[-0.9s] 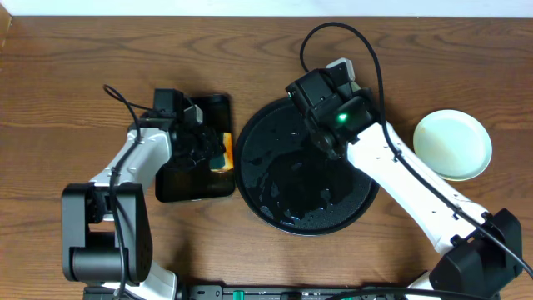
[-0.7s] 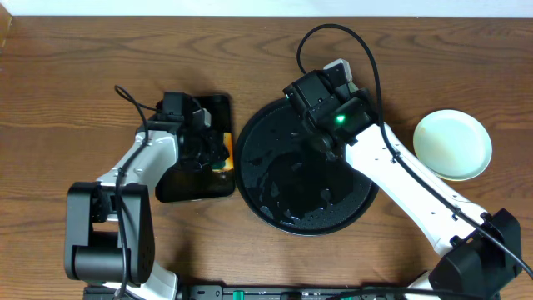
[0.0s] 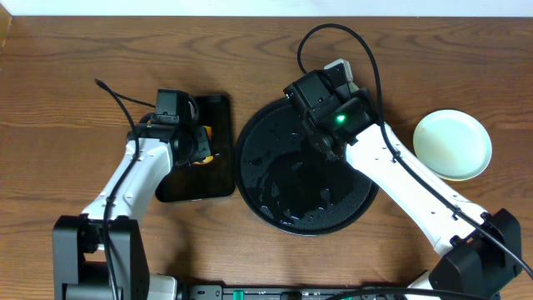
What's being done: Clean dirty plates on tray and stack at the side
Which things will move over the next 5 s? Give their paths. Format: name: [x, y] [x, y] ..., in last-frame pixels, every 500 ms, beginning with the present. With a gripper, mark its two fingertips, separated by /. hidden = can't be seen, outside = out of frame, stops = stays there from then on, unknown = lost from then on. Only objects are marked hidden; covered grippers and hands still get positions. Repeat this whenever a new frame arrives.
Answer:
green and yellow sponge: [201, 146] [197, 161] [196, 157] [196, 157] [196, 157] [196, 157] [196, 157] hidden [196, 157] stops
pale green plate: [333, 114] [333, 114] [352, 118] [431, 120] [443, 135] [450, 143] stops
robot's left gripper: [206, 138]/[208, 138] [187, 144]/[210, 140] [184, 143]/[208, 138] [185, 147]/[209, 141] [185, 147]/[209, 142] [185, 148]/[209, 142] [185, 147]/[217, 142] [178, 158]/[214, 154] [162, 167]/[202, 164] [152, 176]/[194, 175] [152, 178]/[194, 177]
robot's right gripper: [364, 101]/[364, 101] [364, 101]/[364, 101] [398, 96]/[398, 96] [490, 119]/[490, 119] [487, 153]/[487, 153] [483, 146]/[491, 152] [429, 129]/[441, 135] [437, 142]/[459, 151] [410, 163]/[455, 171] [404, 179]/[447, 189] [403, 181]/[446, 191]

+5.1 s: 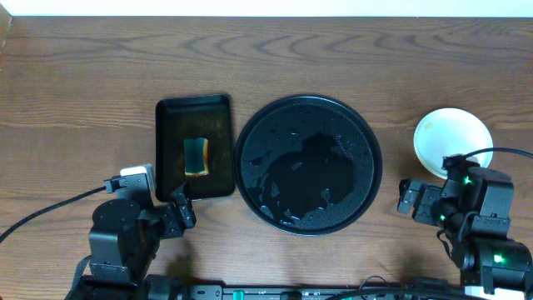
robot's left gripper: [152, 178]/[194, 177] [153, 179]/[194, 177] [152, 179]/[194, 177] [152, 179]/[194, 177] [152, 179]/[194, 177] [152, 179]/[194, 177] [147, 183]/[188, 179] [154, 169]/[193, 168] [156, 165]/[194, 165] stops
robot's right gripper: [403, 183]/[446, 193] [395, 169]/[442, 167] [392, 165]/[440, 160] [382, 174]/[428, 167] stops

